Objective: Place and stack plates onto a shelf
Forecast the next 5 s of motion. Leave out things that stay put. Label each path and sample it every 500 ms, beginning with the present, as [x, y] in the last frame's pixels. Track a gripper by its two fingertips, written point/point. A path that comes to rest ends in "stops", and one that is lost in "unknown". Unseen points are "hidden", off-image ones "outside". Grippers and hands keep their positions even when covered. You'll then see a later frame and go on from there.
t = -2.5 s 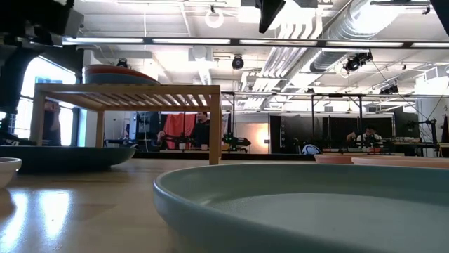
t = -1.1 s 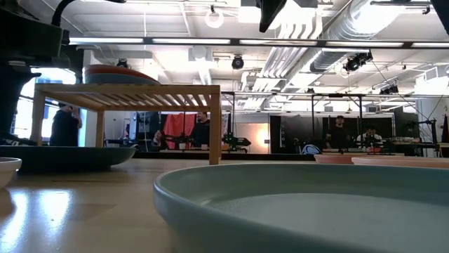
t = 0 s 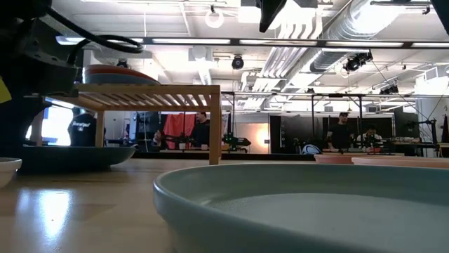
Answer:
dark green plate: [60, 158] [56, 152] [49, 102] [51, 57] [78, 44] [112, 47] [119, 41] [122, 40] [122, 54] [123, 68] [122, 72]
robot's left gripper: [10, 160]/outside outside [11, 87]/[11, 87] outside [56, 15]/[56, 15] [113, 39]/[113, 39] [115, 27]/[115, 27] [122, 29]/[122, 29] [125, 51]/[125, 51] [125, 64]/[125, 64] [124, 72]/[124, 72]
robot's right gripper: [265, 24]/[263, 31] [265, 24]/[263, 31] [265, 24]/[263, 31] [265, 24]/[263, 31] [265, 24]/[263, 31] [264, 27]/[262, 33] [263, 31]/[261, 37] [259, 37]/[259, 42] [252, 36]/[254, 41] stops

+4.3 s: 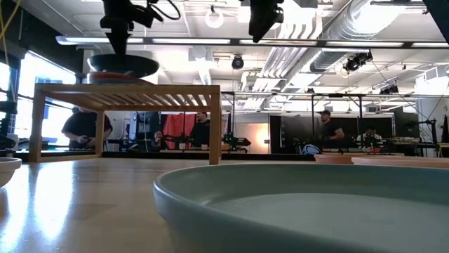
dark green plate: [123, 66] [122, 70] [122, 75] [120, 77] [118, 75] [119, 73] [119, 72] [120, 68] [117, 72] stops
robot's left gripper: [123, 60]/[123, 60] [126, 69]/[126, 69] [122, 74]/[122, 74] [117, 76]/[117, 76] [117, 72]/[117, 72] [119, 71]/[118, 71] [120, 71]/[119, 70] [124, 63]/[124, 61] [125, 61]/[125, 59] [123, 57]/[124, 58] [116, 64]/[118, 64]

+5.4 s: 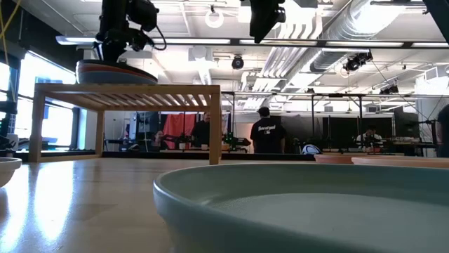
salmon pink plate: [354, 160] [354, 160] [354, 160] [354, 160] [354, 160] [354, 160] [354, 160] [354, 160] [357, 160] [355, 133] [332, 100]
robot's left gripper: [107, 75]/[109, 75] [103, 79]/[105, 79] [104, 76]/[106, 76] [117, 50]/[119, 47] [147, 21]/[146, 15] [148, 11]/[147, 4] [147, 17]/[146, 10] stops
robot's right gripper: [252, 37]/[256, 42] [252, 37]/[256, 42] [252, 37]/[256, 42] [261, 39]/[265, 45] [291, 84]/[293, 86] [328, 135]/[331, 132] [336, 160]/[340, 155] [338, 167]/[341, 163] [346, 163]/[346, 163] [338, 123]/[338, 123] [320, 86]/[320, 86]

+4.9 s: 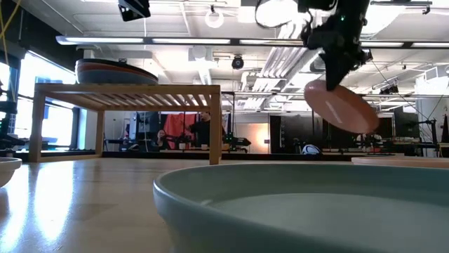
salmon pink plate: [342, 107] [295, 73] [249, 39] [223, 47] [203, 65] [196, 71] [193, 75] [192, 76] [192, 77] [194, 83] [195, 87]
robot's right gripper: [328, 92]/[328, 92] [281, 56]/[281, 56] [257, 33]/[257, 33] [244, 62]/[244, 62] [233, 72]/[233, 72] [225, 79]/[225, 79] [223, 80]/[223, 80] [222, 81]/[222, 81] [217, 81]/[217, 81] [220, 89]/[220, 89] [221, 89]/[221, 89]

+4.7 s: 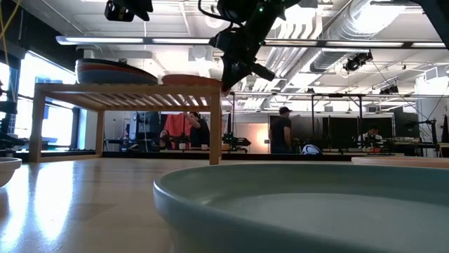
robot's left gripper: [147, 21]/[150, 14] [147, 21]/[150, 14] [147, 21]/[150, 14] [148, 21]/[150, 14] [140, 21]/[143, 15] [107, 14]/[105, 6] [23, 31]/[9, 22] outside outside outside outside
robot's right gripper: [222, 90]/[222, 90] [220, 89]/[220, 89] [220, 89]/[217, 87] [218, 82]/[215, 80] [235, 78]/[232, 76] [252, 55]/[250, 54] [262, 27]/[262, 29] [264, 6]/[264, 10] [263, 8]/[263, 11] [257, 16]/[257, 19] [254, 13]/[254, 17]

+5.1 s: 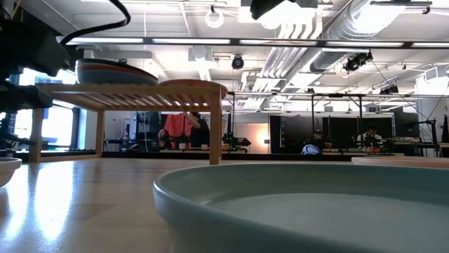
cream white plate: [3, 172] [2, 172] [1, 172] hidden [42, 108] [149, 70] [204, 59] [211, 56] [218, 53] [225, 50] [226, 45]
robot's left gripper: outside outside outside outside [61, 102]/[61, 102] [134, 72]/[134, 72] [174, 65]/[174, 65] [191, 59]/[191, 59] [191, 59]/[191, 59] [191, 59]/[193, 57] [192, 50]/[196, 45]
robot's right gripper: [254, 14]/[254, 17] [254, 14]/[255, 17] [254, 13]/[255, 16] [253, 13]/[254, 17] [257, 19]/[259, 24] [254, 26]/[260, 32] [247, 33]/[255, 40] [248, 40]/[255, 45] [252, 44]/[253, 44] [254, 44]/[254, 44] [267, 50]/[267, 50]

